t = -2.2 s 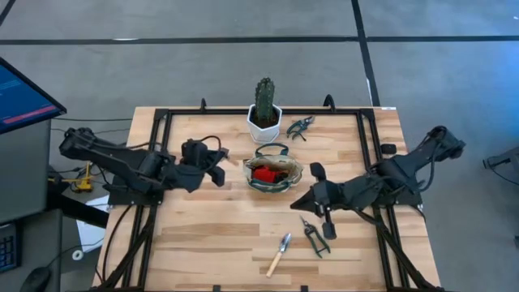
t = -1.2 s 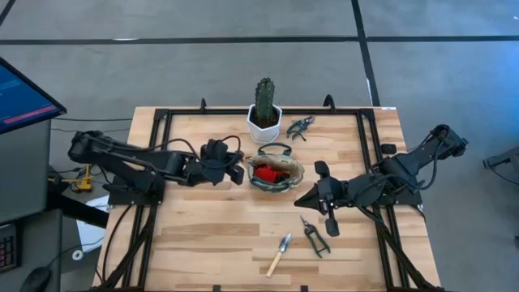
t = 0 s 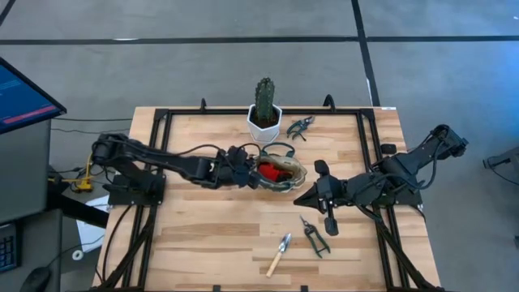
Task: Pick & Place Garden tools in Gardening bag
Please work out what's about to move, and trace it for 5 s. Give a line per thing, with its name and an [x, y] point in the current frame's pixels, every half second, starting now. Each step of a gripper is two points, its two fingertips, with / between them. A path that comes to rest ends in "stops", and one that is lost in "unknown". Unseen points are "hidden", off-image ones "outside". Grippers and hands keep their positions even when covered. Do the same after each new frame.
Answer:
robot's left gripper: [252, 160]/[252, 160] [253, 160]/[253, 160] [253, 157]/[258, 160] [247, 147]/[252, 151] [249, 159]/[249, 159] [245, 168]/[245, 168] [242, 177]/[242, 177] [240, 192]/[240, 192] stops
robot's right gripper: [294, 203]/[294, 203] [294, 203]/[294, 203] [295, 204]/[295, 203] [295, 203]/[295, 203] [299, 204]/[299, 204] [303, 206]/[303, 206] [301, 211]/[301, 211] [306, 214]/[306, 214] [314, 191]/[314, 191] [312, 179]/[312, 179] [308, 165]/[308, 165]

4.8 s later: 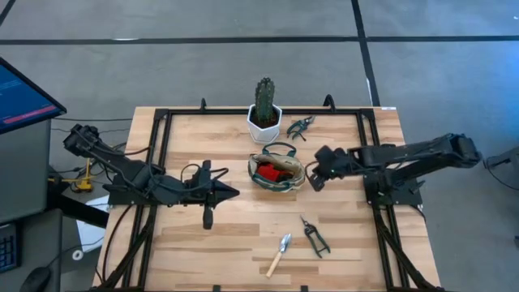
green and beige gardening bag: [277, 172] [277, 172] [271, 176] [266, 179] [263, 183] stops
robot's right gripper: [312, 170]/[312, 170] [300, 163]/[300, 163] [292, 176]/[292, 176] [284, 182]/[284, 182] [282, 191]/[282, 191] [282, 199]/[282, 199] [299, 191]/[299, 191] [319, 199]/[319, 199] [324, 221]/[324, 221] [327, 242]/[327, 242] [323, 240]/[323, 240]

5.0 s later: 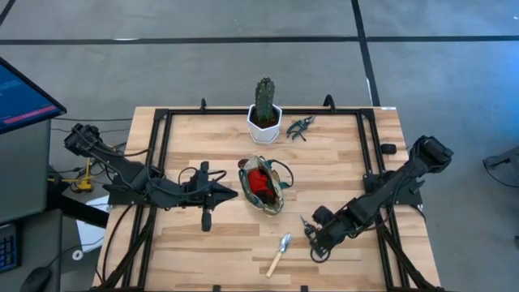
green needle-nose snips: [315, 237] [315, 237] [315, 238] [315, 237] [318, 230] [319, 215] [305, 200] [293, 187] [290, 185] stops
robot's left gripper: [238, 193]/[238, 193] [238, 193]/[238, 193] [238, 193]/[238, 193] [238, 193]/[238, 193] [238, 192]/[238, 193] [243, 176]/[244, 178] [248, 173]/[250, 177] [251, 175]/[254, 178] [271, 181]/[273, 182] [274, 181]/[277, 182] [278, 181]/[281, 181]
robot's right gripper: [323, 240]/[323, 240] [322, 241]/[323, 240] [324, 243]/[328, 238] [326, 240]/[328, 239] [329, 235]/[330, 234] [334, 210]/[335, 209] [316, 197]/[317, 196] [307, 185]/[307, 184] [303, 184]/[303, 183] stops

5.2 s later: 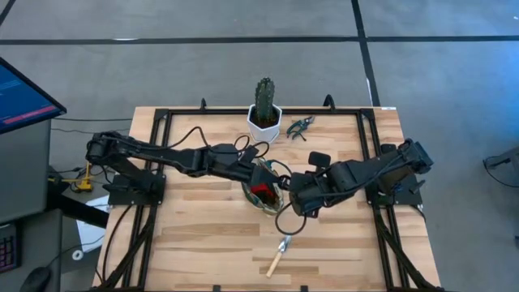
green needle-nose snips: [289, 183] [289, 183] [289, 182] [289, 181] [279, 155] [264, 143] [262, 140] [269, 138] [278, 135] [283, 134] [283, 137]
robot's left gripper: [279, 181]/[280, 181] [280, 179]/[280, 179] [280, 178]/[280, 178] [280, 176]/[280, 176] [267, 153]/[267, 153] [244, 138]/[244, 138] [245, 139]/[245, 139] [242, 134]/[242, 135] [261, 136]/[261, 136] stops
robot's right gripper: [302, 182]/[302, 181] [302, 181]/[302, 180] [302, 187]/[303, 181] [301, 186]/[302, 178] [313, 180]/[313, 177] [317, 199]/[317, 199] [328, 192]/[328, 192] [327, 178]/[327, 178] [307, 158]/[306, 157] [286, 152]/[285, 140] [284, 144]/[283, 135]

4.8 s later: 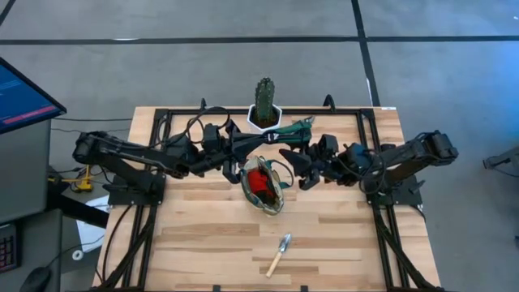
green needle-nose snips: [283, 135] [283, 139] [283, 139] [281, 141] [280, 168] [279, 194] [278, 208] stops
robot's left gripper: [263, 137]/[263, 137] [263, 137]/[263, 138] [263, 135]/[263, 139] [245, 123]/[245, 132] [226, 135]/[222, 143] [225, 137]/[222, 145] [225, 137]/[222, 145] [226, 138]/[223, 146] stops
robot's right gripper: [280, 148]/[279, 136] [285, 141]/[285, 137] [285, 141]/[285, 138] [288, 140]/[288, 137] [286, 165]/[285, 162] [285, 202]/[284, 199] [276, 217]/[275, 214] [276, 203]/[276, 200] [276, 203]/[276, 200] [277, 203]/[276, 200] [272, 213]/[272, 210]

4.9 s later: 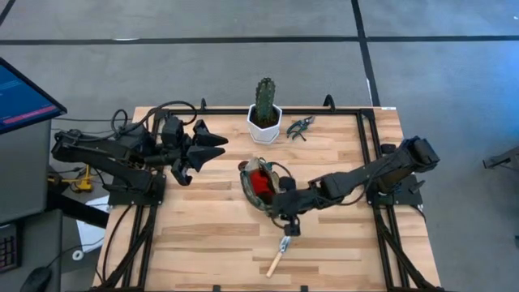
green and beige gardening bag: [264, 186] [265, 184] [266, 184] [266, 184] [266, 184] [266, 184] [266, 184] [266, 184] [263, 187] [257, 191] [254, 194]
green needle-nose snips: [277, 207] [279, 205] [279, 205] [279, 205] [279, 205] [279, 205] [279, 205] [279, 205] [271, 209] [258, 215] [250, 218]
robot's left gripper: [228, 140]/[225, 148] [229, 141]/[226, 149] [228, 141]/[226, 149] [228, 140]/[226, 148] [232, 157]/[231, 164] [233, 171]/[233, 171] [228, 187]/[228, 187] [225, 189]/[225, 189] [227, 185]/[227, 185] stops
robot's right gripper: [272, 213]/[272, 209] [278, 207]/[278, 204] [279, 209]/[279, 205] [277, 213]/[277, 196] [289, 199]/[289, 193] [296, 192]/[296, 192] [304, 180]/[304, 180] [300, 184]/[300, 184] [291, 192]/[291, 192] [275, 206]/[275, 206] [263, 220]/[263, 220]

